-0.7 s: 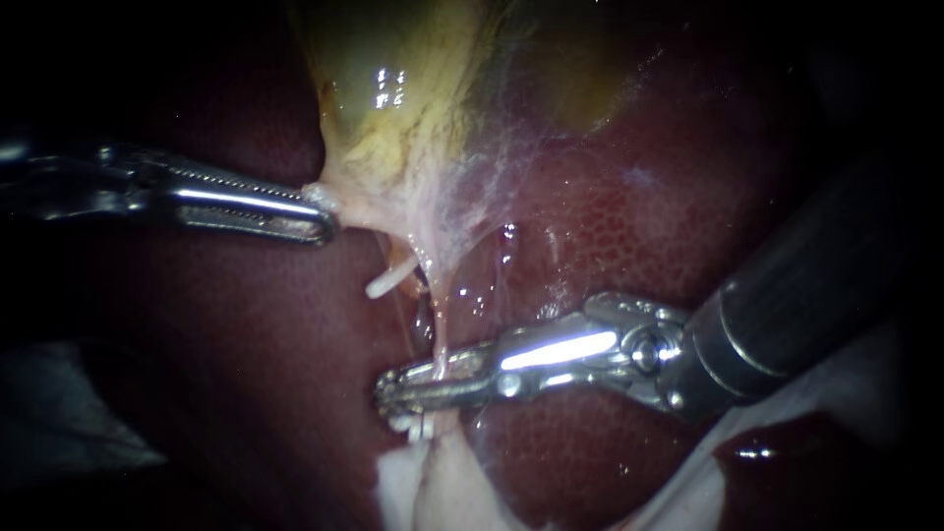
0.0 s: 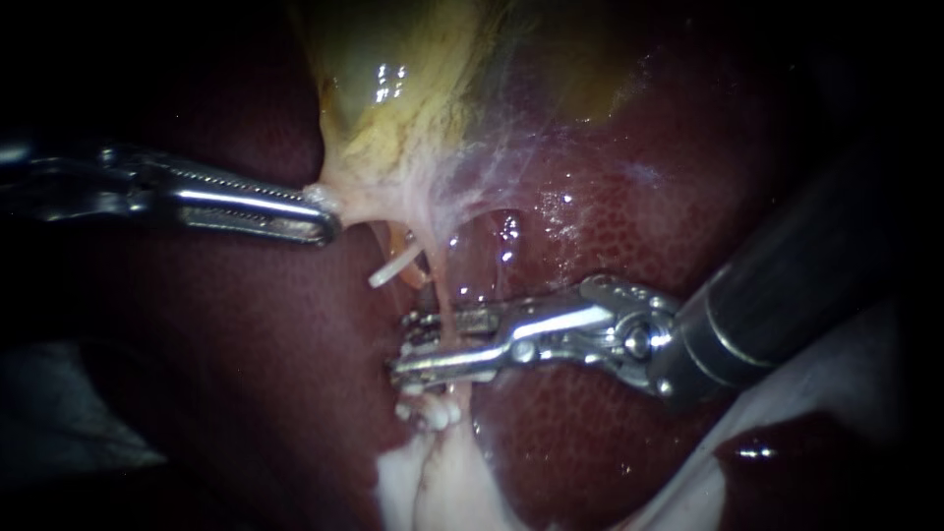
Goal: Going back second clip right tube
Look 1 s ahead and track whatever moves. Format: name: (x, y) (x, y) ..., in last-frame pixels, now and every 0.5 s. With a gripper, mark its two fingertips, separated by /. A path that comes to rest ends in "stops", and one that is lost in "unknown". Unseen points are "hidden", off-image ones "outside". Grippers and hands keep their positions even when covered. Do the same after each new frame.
right gripper: (404, 320)/(392, 370) (460, 291)/(441, 345) (549, 232)/(537, 320)

